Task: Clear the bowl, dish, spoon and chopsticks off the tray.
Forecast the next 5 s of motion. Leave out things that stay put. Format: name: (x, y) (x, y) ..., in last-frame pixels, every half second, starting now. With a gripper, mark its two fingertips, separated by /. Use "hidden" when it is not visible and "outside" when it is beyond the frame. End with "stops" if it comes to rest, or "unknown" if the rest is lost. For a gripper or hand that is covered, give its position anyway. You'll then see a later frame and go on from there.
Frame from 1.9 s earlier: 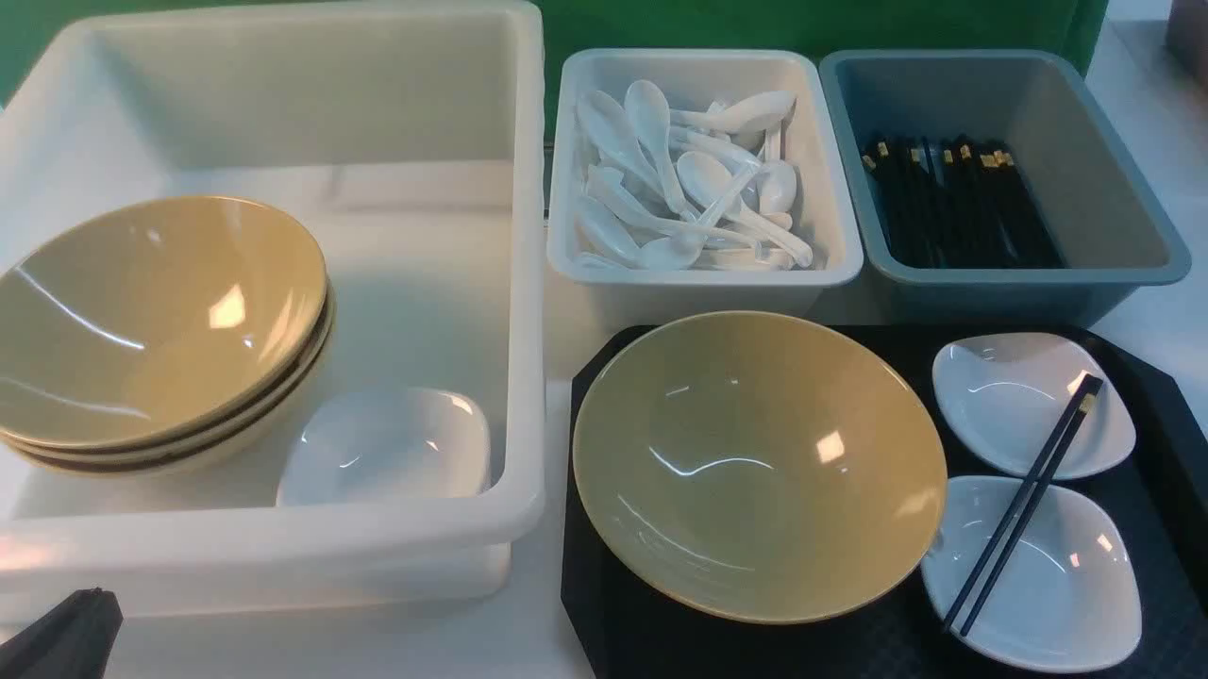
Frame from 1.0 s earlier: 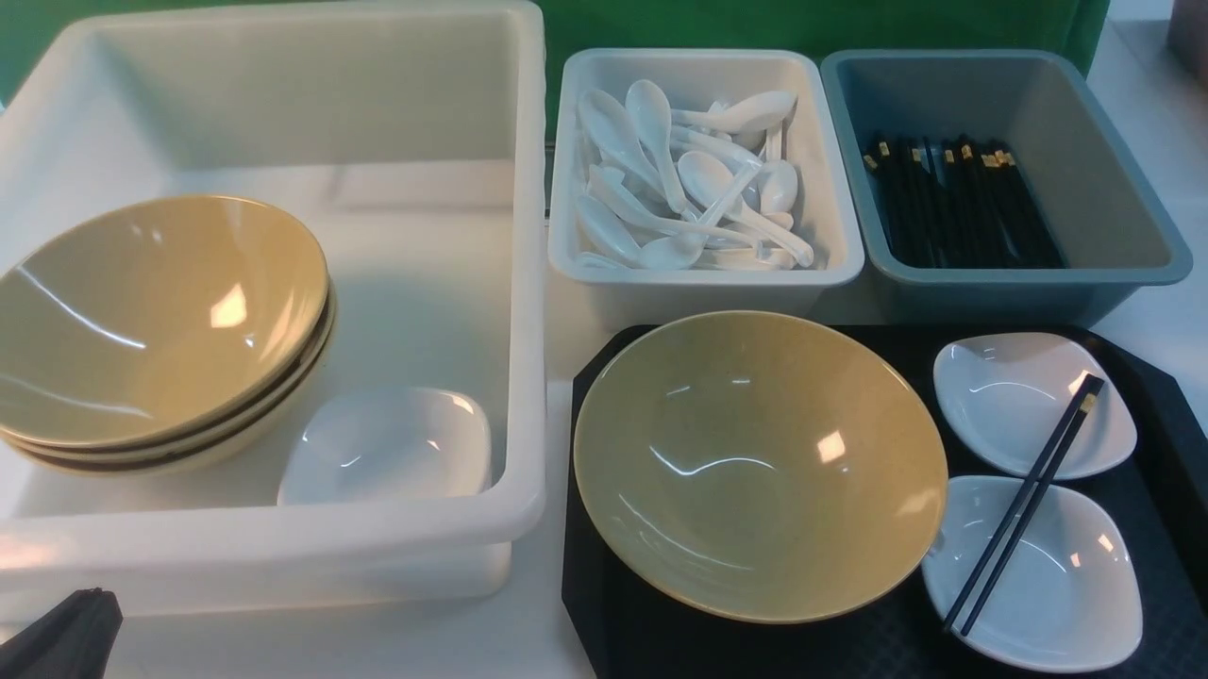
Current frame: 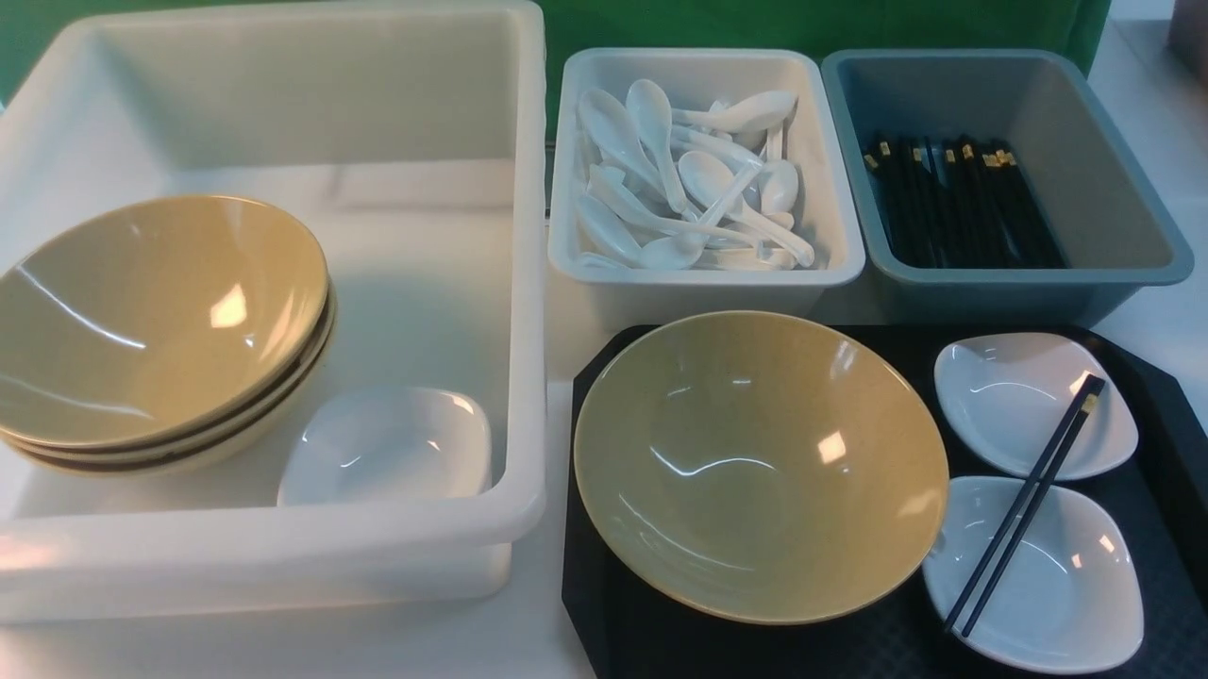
large tan bowl: (759, 466) (759, 466) (759, 466) (759, 466) (759, 466) (759, 466) (759, 441) (760, 307) (611, 121) (68, 136) (119, 296)
robot's left gripper: outside outside (72, 239)/(72, 239) (578, 340)/(578, 340) (700, 298)/(712, 308) (638, 301)/(677, 352) (663, 368)/(682, 391) (722, 298)/(724, 300) outside outside outside
robot's right gripper: outside outside outside (1176, 515)/(1181, 512) (1161, 527)/(1167, 524) (1157, 526)/(1162, 523) (1156, 526)/(1163, 522) (1157, 525)/(1164, 521) (1152, 537)/(1159, 533) stops

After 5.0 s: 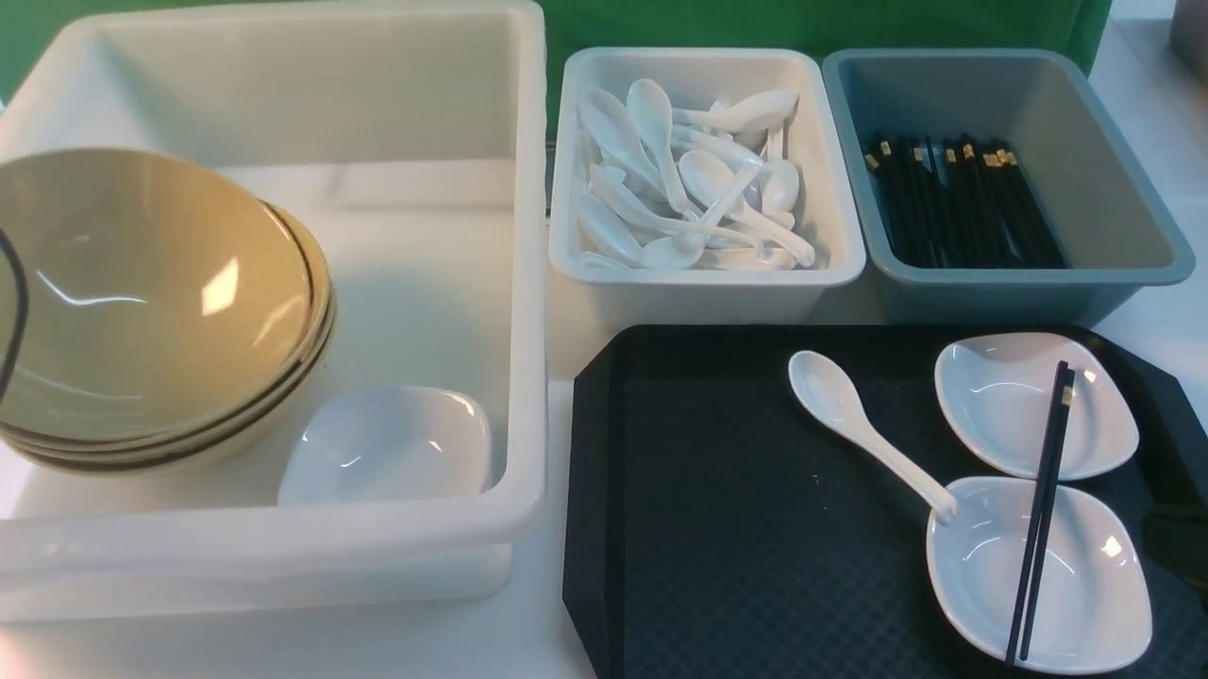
pair of black chopsticks: (1042, 509) (1042, 509) (1042, 509) (1037, 506) (1034, 488) (1072, 307) (1002, 136) (970, 204) stops
white soup spoon: (863, 428) (864, 428) (864, 428) (864, 428) (864, 428) (864, 428) (864, 428) (864, 428) (864, 428) (852, 410) (789, 144)
robot's left gripper: outside outside (241, 166)/(241, 166) (241, 497)/(242, 498) (208, 466)/(209, 466) (186, 442)/(187, 442) (184, 439)/(185, 439) (193, 456)/(194, 457) (186, 445)/(187, 446) stops
robot's right gripper: (1153, 535)/(1160, 531) (1148, 537)/(1155, 534) (1025, 543)/(1083, 538) (994, 536)/(1056, 542) (1018, 531)/(1028, 531) (1060, 414)/(1071, 413) (988, 76)/(1005, 72) (952, 181)/(1005, 174) (840, 450)/(877, 422) (853, 463)/(868, 450) (771, 102)/(796, 85)

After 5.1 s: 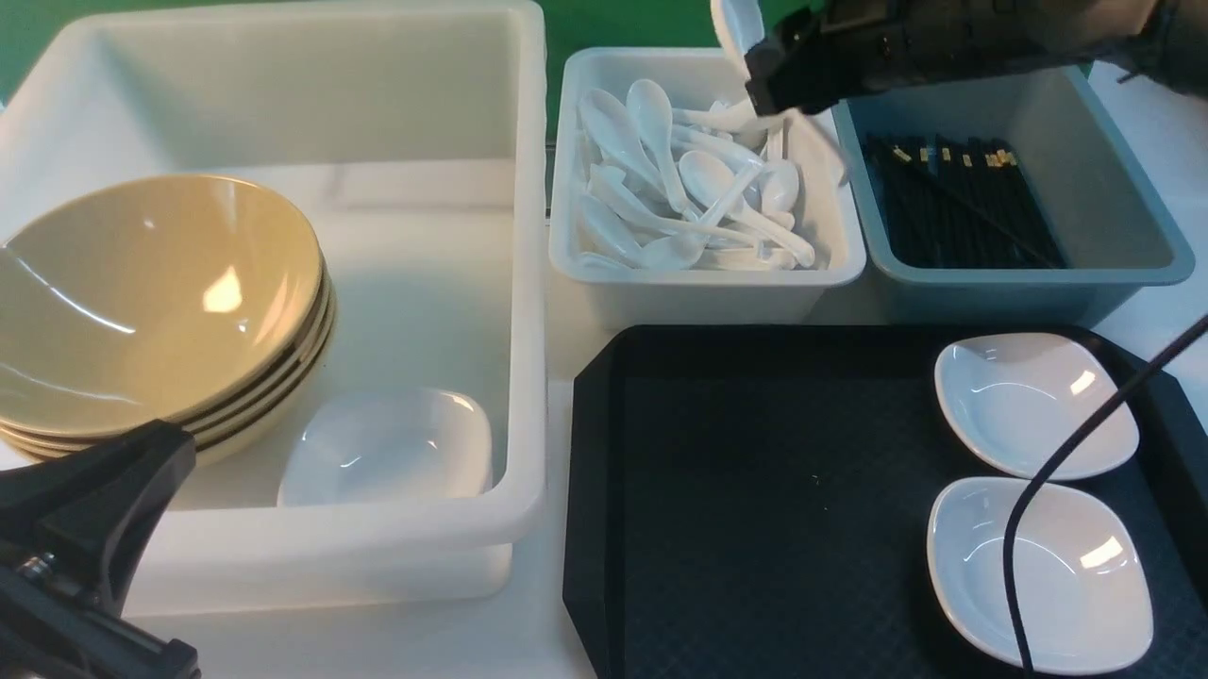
white soup spoon: (774, 79) (754, 117) (733, 155) (717, 185) stops
small white dish: (1038, 573) (1006, 577) (975, 581) (912, 576) (725, 530) (538, 484) (389, 448) stops
small white dish: (1034, 405) (1034, 405) (1034, 405) (1034, 405) (1034, 405) (1034, 405) (1034, 405) (1034, 405) (1010, 422) (979, 443) (871, 273)
robot's left gripper: (180, 440)/(181, 440) (241, 562)/(242, 563) (165, 480)/(166, 481) (152, 472)/(153, 472) (146, 469)/(147, 469) (146, 468)/(146, 469) (156, 477)/(157, 477) (149, 469)/(150, 469) (153, 473)/(153, 473) (143, 466)/(144, 466) (140, 463)/(140, 463)
robot's right gripper: (754, 72)/(796, 50) (1011, 251)/(1080, 222) (1082, 561)/(1151, 551) (989, 546)/(1000, 545) (804, 88)/(810, 85) (443, 274)/(452, 263) (586, 235)/(632, 186) (1024, 404)/(1033, 401) (941, 437)/(962, 432) (1007, 443)/(1061, 445) (982, 255)/(990, 254)

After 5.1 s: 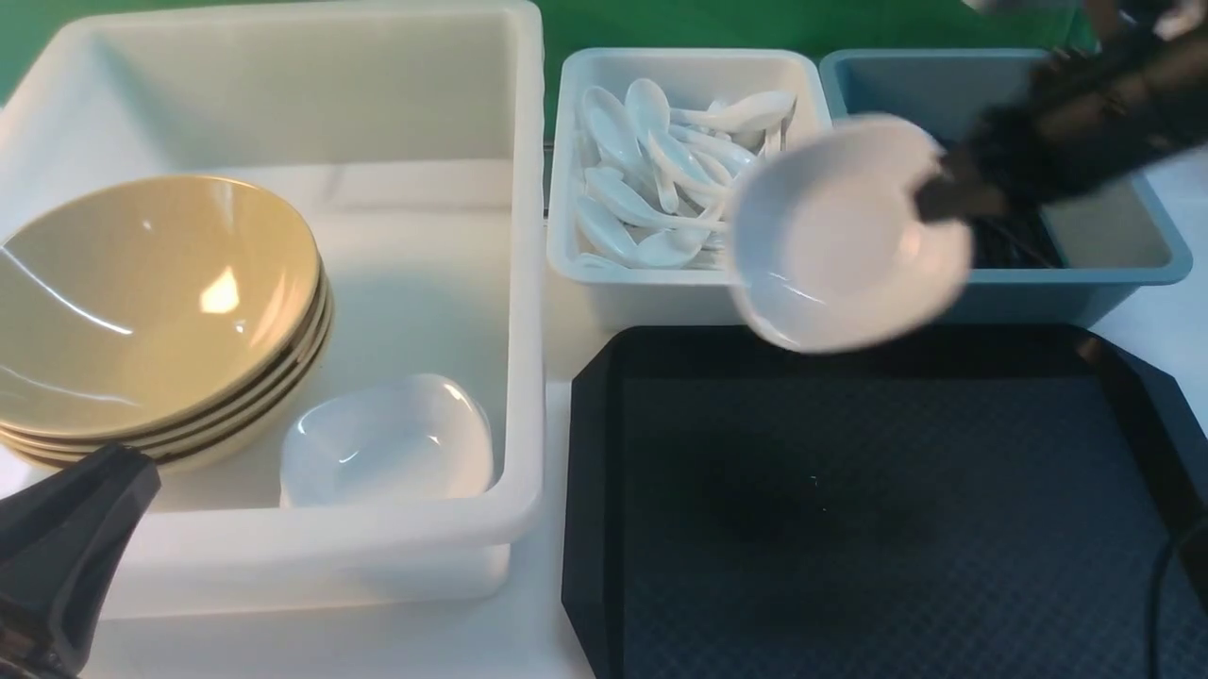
small white dish: (849, 234) (493, 386) (384, 439) stops
robot's left gripper: (140, 463)/(140, 463) (147, 468)/(148, 469) (138, 462)/(139, 463) (173, 490)/(174, 491) (180, 497)/(180, 497) (193, 509)/(194, 509) (195, 510)/(196, 511) (206, 521)/(207, 522) (207, 522)/(207, 522) (91, 535)/(91, 535) (105, 613)/(106, 613)
robot's right gripper: (916, 211)/(925, 210) (440, 298)/(464, 274) (728, 53)/(750, 27) (1107, 294)/(1113, 291) (1073, 511)/(1078, 510) outside outside outside stops

